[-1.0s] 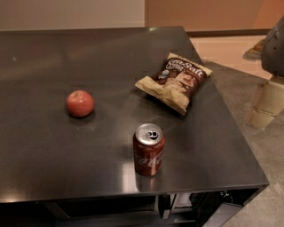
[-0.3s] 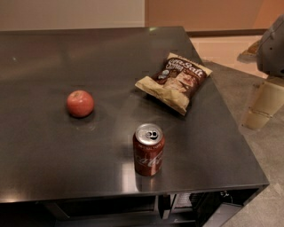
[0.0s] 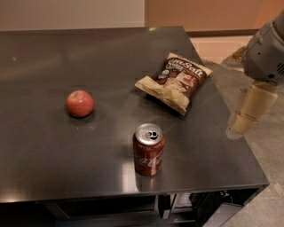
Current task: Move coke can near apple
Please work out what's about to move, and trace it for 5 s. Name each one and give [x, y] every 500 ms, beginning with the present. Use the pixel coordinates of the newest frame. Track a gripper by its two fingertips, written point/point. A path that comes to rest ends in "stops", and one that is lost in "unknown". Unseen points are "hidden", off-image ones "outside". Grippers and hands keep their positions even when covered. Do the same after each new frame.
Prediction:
red coke can: [149, 150] [149, 150] [149, 150] [148, 150] [148, 149] [147, 146] [136, 132] [122, 119] [109, 109] [103, 107] [101, 107]
robot gripper: [232, 136]/[223, 63] [207, 150]/[195, 76] [181, 168]/[167, 90] [165, 167]/[155, 104] [150, 165]/[144, 118] [138, 160]/[135, 124] [126, 143]/[124, 110] [111, 126]/[111, 97] [96, 115]/[100, 88] [91, 112]/[95, 86] [88, 112]/[92, 87]

